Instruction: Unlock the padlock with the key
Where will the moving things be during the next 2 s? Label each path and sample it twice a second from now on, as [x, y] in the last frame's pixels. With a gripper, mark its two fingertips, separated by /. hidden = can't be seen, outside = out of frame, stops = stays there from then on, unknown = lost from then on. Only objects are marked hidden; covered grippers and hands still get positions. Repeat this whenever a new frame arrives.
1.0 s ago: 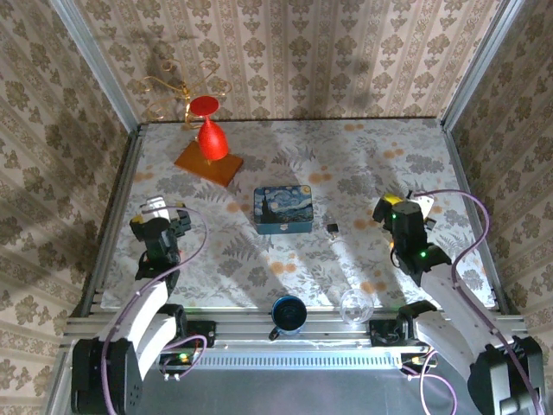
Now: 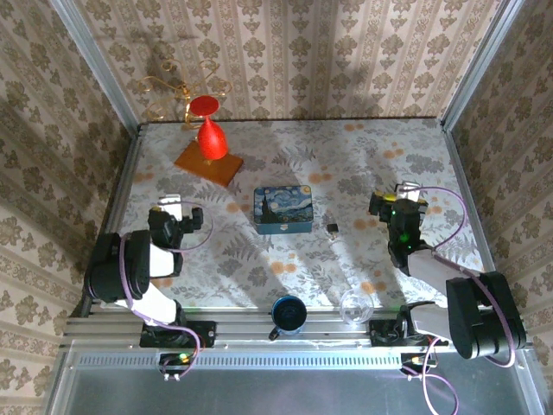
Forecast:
robot's left gripper: [165, 205]/[194, 204] [169, 192]/[198, 193] stops
robot's right gripper: [381, 193]/[412, 199] [375, 193]/[406, 196] [372, 187]/[402, 188] [368, 190]/[397, 190] [368, 191]/[397, 190]

